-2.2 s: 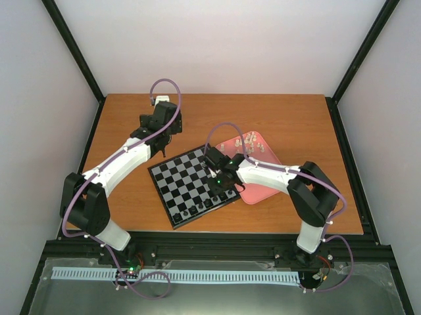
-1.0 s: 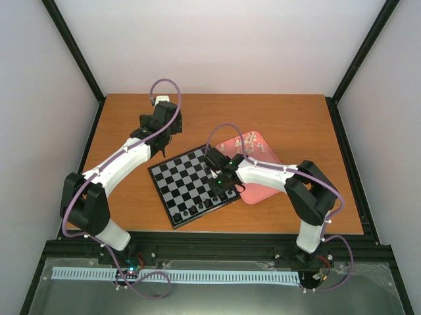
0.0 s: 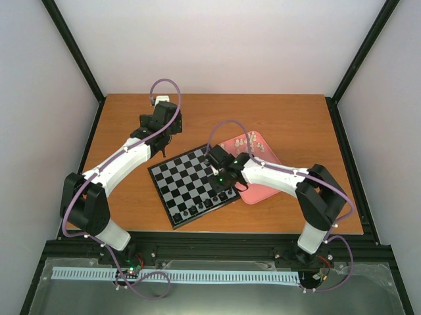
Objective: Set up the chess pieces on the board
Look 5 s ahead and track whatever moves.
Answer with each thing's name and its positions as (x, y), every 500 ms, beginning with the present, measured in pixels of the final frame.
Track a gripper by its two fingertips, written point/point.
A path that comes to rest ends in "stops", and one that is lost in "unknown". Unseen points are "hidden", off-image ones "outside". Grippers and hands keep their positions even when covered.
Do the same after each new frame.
right gripper: (216, 188)/(222, 185) (226, 184)/(231, 181) (236, 180)/(241, 178) (240, 178)/(245, 176) (238, 178)/(242, 176) (221, 179)/(225, 177) (210, 188)/(214, 186) (209, 191)/(213, 189) stops

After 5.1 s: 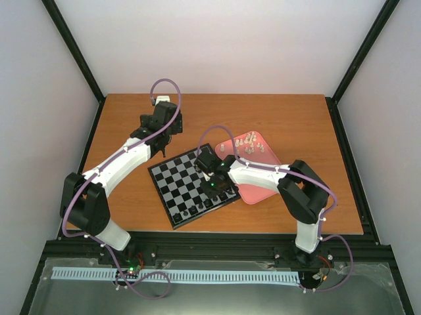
right gripper: (209, 193)/(213, 191) (209, 194)/(214, 191) (210, 190)/(216, 187) (234, 173)/(239, 172) (242, 173)/(247, 172) (243, 173)/(247, 172) (240, 169)/(244, 168) (219, 180)/(223, 178) (202, 193)/(206, 191) stops

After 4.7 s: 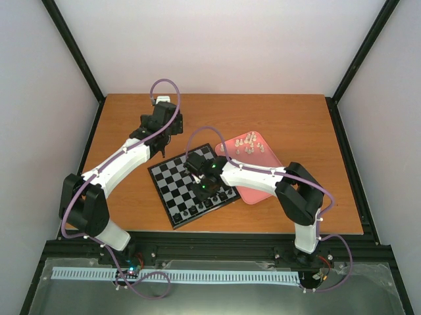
right gripper: (202, 196)/(206, 194) (203, 196)/(207, 194) (203, 197)/(207, 195) (202, 197)/(207, 195) (203, 194)/(208, 192) (211, 185)/(216, 183) (225, 181)/(230, 179) (239, 176)/(244, 175) (241, 175)/(245, 174) (218, 176)/(222, 174) (199, 190)/(203, 188)

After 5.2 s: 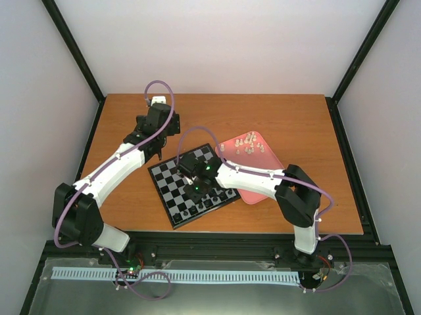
right gripper: (194, 197)/(198, 194) (195, 199)/(199, 196) (194, 199)/(199, 197) (194, 200)/(199, 197) (201, 194)/(206, 191) (216, 180)/(221, 178) (231, 171)/(236, 169) (237, 169)/(242, 168) stops

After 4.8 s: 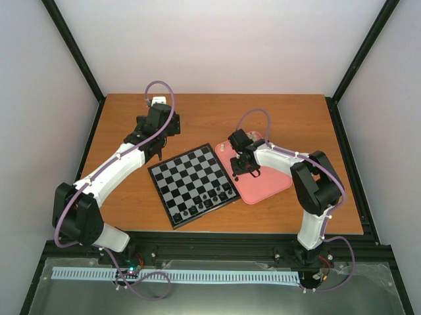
right gripper: (237, 171)/(242, 169) (238, 171)/(242, 170) (238, 171)/(242, 169) (237, 168)/(241, 166) (236, 165)/(240, 163) (197, 189)/(201, 187) (186, 201)/(190, 198) stops

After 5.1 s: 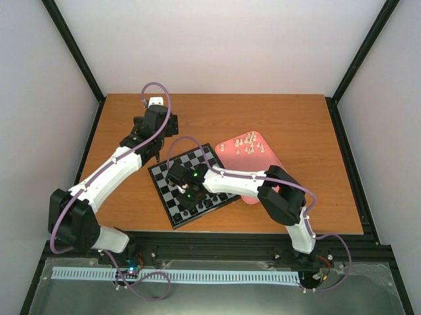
left gripper: (139, 120)/(175, 118) (139, 120)/(175, 118) (140, 120)/(175, 118) (141, 121)/(176, 119) (142, 122)/(177, 120) (143, 122)/(177, 121) (142, 122)/(177, 120) (136, 119)/(172, 117) (121, 116)/(158, 110) stops
right gripper: (185, 203)/(191, 201) (198, 190)/(204, 187) (218, 176)/(224, 173) (231, 171)/(236, 169) (232, 173)/(236, 171) (232, 175)/(236, 173) (230, 171)/(234, 169) (209, 176)/(213, 173) (184, 197)/(188, 194) (178, 206)/(182, 203) (178, 207)/(182, 204)

